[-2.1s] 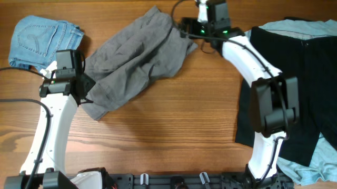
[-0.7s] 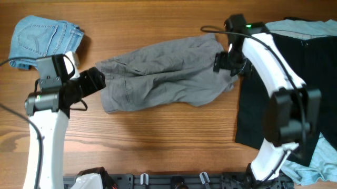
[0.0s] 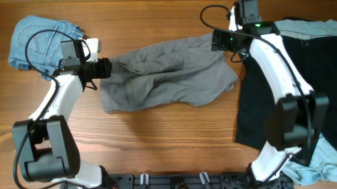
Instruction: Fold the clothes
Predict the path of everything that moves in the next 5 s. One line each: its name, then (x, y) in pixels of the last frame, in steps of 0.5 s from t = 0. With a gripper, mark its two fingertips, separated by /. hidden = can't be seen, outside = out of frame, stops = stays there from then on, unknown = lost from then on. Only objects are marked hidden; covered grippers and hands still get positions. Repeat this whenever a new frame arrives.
gray shorts: (168, 75) (168, 75) (168, 72) (167, 71) (167, 70) (143, 72) (112, 75) (125, 79) (128, 78) (127, 75) (129, 75)
robot's left gripper: (99, 65)/(111, 65) (106, 67)/(106, 67) (97, 64)/(97, 64) (89, 75)/(103, 68) (95, 84)/(109, 76) (115, 82)/(116, 82) (71, 48)/(72, 48) (136, 58)/(140, 58) (121, 63)/(139, 60) (105, 82)/(105, 81) (106, 101)/(120, 89)
robot's right gripper: (212, 43)/(236, 44) (213, 42)/(214, 42) (221, 25)/(221, 25) (218, 31)/(235, 34) (226, 84)/(226, 84) (229, 86)/(229, 86) (239, 73)/(239, 73) (239, 73)/(239, 73) (220, 68)/(224, 69) (152, 62)/(152, 62) (156, 79)/(156, 79)

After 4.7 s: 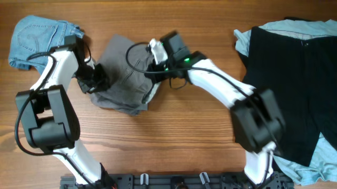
gray shorts: (127, 75) (130, 75) (134, 67) (135, 66) (139, 64) (151, 59) (129, 54) (71, 20) (48, 39) (48, 39) (52, 41)
robot's left gripper: (107, 88)/(109, 87) (105, 100)/(122, 85) (115, 77)/(118, 75) (109, 90)/(122, 73) (112, 86)/(125, 71) (137, 68)/(138, 68) (112, 53)/(113, 52) (53, 18)/(54, 18) (27, 60)/(31, 48) (54, 79)/(63, 59) (28, 24)/(29, 24)
robot's right gripper: (147, 75)/(147, 75) (158, 79)/(158, 79) (159, 76)/(159, 76) (153, 54)/(157, 53) (155, 67)/(160, 66) (157, 73)/(159, 72) (179, 51)/(180, 51) (183, 59)/(184, 59) (185, 64)/(186, 64) (185, 64)/(186, 64) (182, 56)/(184, 56)

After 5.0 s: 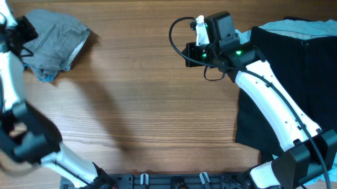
gray shorts: (52, 41) (59, 41) (71, 39) stops
folded blue denim shorts: (44, 46) (50, 45) (66, 44) stops
robot's left gripper: (28, 24)/(29, 24) (52, 48)/(52, 48) (65, 45)/(84, 39) (54, 32)/(90, 36) (51, 58)/(91, 63) (51, 58)/(91, 63) (51, 58)/(91, 64) (51, 58)/(91, 64) (51, 58)/(91, 64) (53, 58)/(93, 65) (79, 73)/(113, 82)
robot's right gripper: (182, 56)/(184, 56) (184, 59)/(186, 59) (186, 58)/(187, 57) (224, 49)/(263, 40) (237, 75)/(277, 64) (234, 59)/(258, 63) (269, 86)/(308, 90) (253, 100)/(284, 103) (251, 96)/(280, 100) stops

